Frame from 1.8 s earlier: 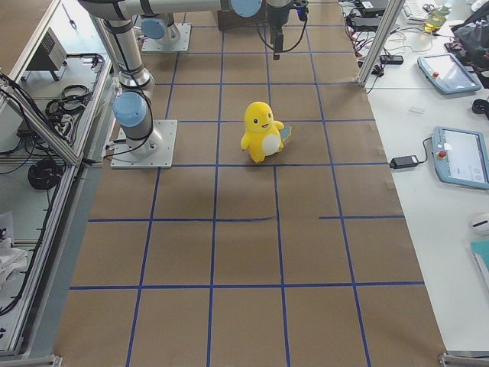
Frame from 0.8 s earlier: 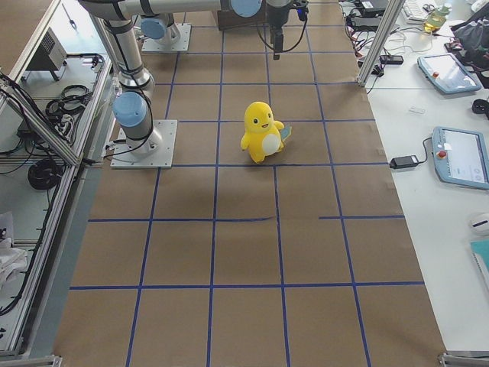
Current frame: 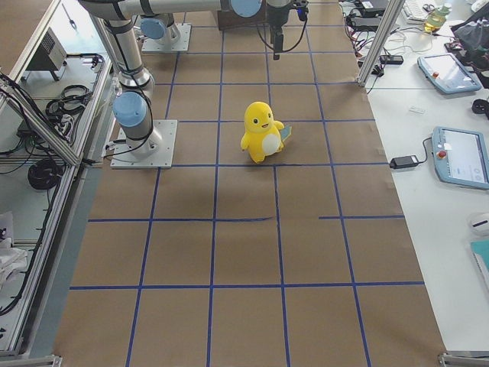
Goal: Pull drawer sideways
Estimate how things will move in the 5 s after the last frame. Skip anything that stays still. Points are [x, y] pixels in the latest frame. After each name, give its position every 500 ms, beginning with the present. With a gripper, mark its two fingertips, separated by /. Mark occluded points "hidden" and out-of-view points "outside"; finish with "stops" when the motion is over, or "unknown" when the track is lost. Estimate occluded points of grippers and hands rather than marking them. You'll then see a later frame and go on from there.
robot's left gripper: outside outside/[262, 4] outside/[255, 12] outside/[252, 11] outside/[249, 13] outside/[253, 12] outside/[253, 9] outside/[251, 7] outside/[253, 4] stops

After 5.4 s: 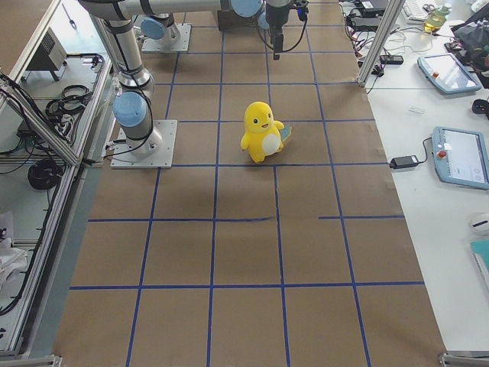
robot's left gripper: outside/[253, 1] outside/[253, 0] outside outside outside outside outside/[256, 1] outside/[256, 3] [259, 2]/[258, 7] stops

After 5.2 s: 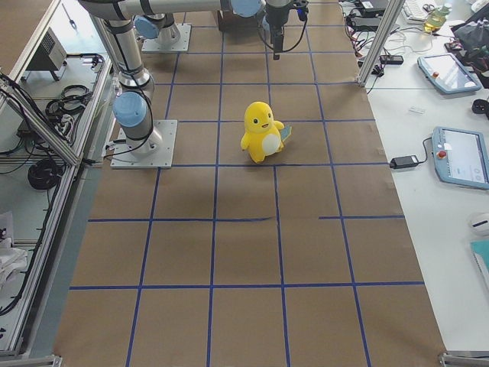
robot's left gripper: [260, 6]/[259, 11] [261, 6]/[260, 11] [261, 6]/[260, 12] outside/[259, 18] outside/[261, 16] outside/[267, 13] outside outside outside stops

